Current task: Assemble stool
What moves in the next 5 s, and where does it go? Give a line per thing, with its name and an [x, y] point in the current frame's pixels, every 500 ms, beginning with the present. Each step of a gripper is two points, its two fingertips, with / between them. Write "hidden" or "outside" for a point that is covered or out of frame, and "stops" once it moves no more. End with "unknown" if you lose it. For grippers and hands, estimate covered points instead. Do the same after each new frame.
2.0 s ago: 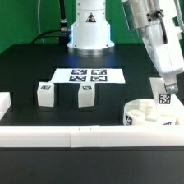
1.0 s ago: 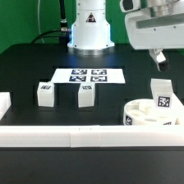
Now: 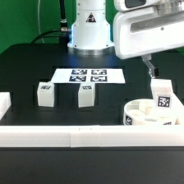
white stool leg: [163, 99] [163, 99] [163, 99] [163, 99] [164, 100] [165, 100] [167, 100] [168, 100] [168, 100] [168, 99] [170, 100]
gripper: [159, 76]/outside [164, 82]/outside [167, 84]/[177, 73] [166, 92]/[171, 81] [163, 95]/[166, 88] [161, 95]/[169, 89] [160, 94]/[176, 91] [159, 93]/[178, 92] [158, 92]/[178, 92] [163, 91]/[179, 93] [168, 90]/[180, 94]

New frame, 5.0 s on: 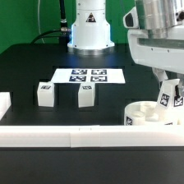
white stool leg: [170, 100] [169, 100] [170, 100] [169, 100] [167, 99] stops
round white stool seat: [151, 118] [147, 117] [150, 116] [149, 114] [148, 112] stops
gripper: [168, 90]/[180, 94] [170, 91]/[173, 96] [177, 91]/[174, 96] [177, 91]/[167, 96] [176, 91]/[163, 95] [152, 63]/[130, 66] [149, 64]/[128, 67] [109, 67]/[91, 67] [110, 70]/[104, 71] [109, 73]/[124, 73] [107, 76]/[138, 75]

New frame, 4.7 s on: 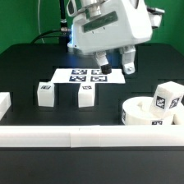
gripper: [107, 74]/[127, 73] [107, 77]/[140, 75] [100, 81]/[135, 78] [74, 85]/[107, 82] [72, 83]/[104, 81] [76, 82]/[107, 79] [74, 86]/[104, 83] [73, 86]/[103, 84] [72, 89]/[102, 87] [73, 90]/[101, 88] [74, 96]/[102, 95]

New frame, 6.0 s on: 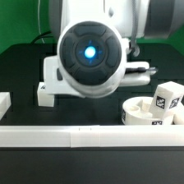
white stool leg: hidden hidden [110, 70] [111, 74] [114, 77] [116, 77] [117, 76] [119, 79] [123, 82] [129, 83] [131, 88]
gripper: [90, 84]/[104, 83] [93, 80]/[108, 79] [102, 71]/[118, 70] [101, 75]/[118, 74] [107, 69]/[125, 68] [105, 66]/[123, 65] [106, 66]/[125, 64] [109, 72]/[127, 69] [114, 73]/[131, 70] [119, 75]/[137, 72] [121, 79]/[139, 76]

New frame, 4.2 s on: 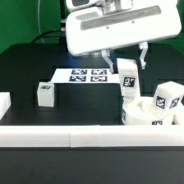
white stool leg: [129, 81] [130, 84] [131, 90] [129, 90] [127, 91] stops
gripper: [119, 73]/[136, 70] [120, 76]/[138, 73] [121, 82]/[139, 79] [119, 82]/[137, 79] [114, 79]/[144, 75] [108, 66]/[144, 59] [109, 70]/[144, 63] [104, 73]/[139, 63] [107, 76]/[135, 64] [113, 80]/[131, 66] [128, 87]/[130, 72]

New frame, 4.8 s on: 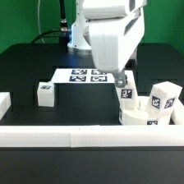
white stool leg: [163, 100] [163, 100] [164, 101] [166, 101] [166, 104] [160, 107] [157, 108] stops
white stool leg: [126, 91] [126, 92] [126, 92] [129, 91] [131, 91] [133, 90] [136, 89] [138, 90] [139, 90] [141, 90] [141, 90]
round white stool seat: [145, 113] [145, 113] [145, 114] [148, 114] [150, 115] [150, 116] stops
gripper: [123, 84]/[130, 70] [128, 88]/[127, 74] [127, 84]/[127, 76] [125, 84]/[134, 76] [122, 83]/[138, 77] [122, 81]/[140, 77] [127, 79]/[145, 79] [133, 76]/[145, 80] [139, 76]/[147, 81] [137, 67]/[156, 75] [131, 65]/[163, 68]

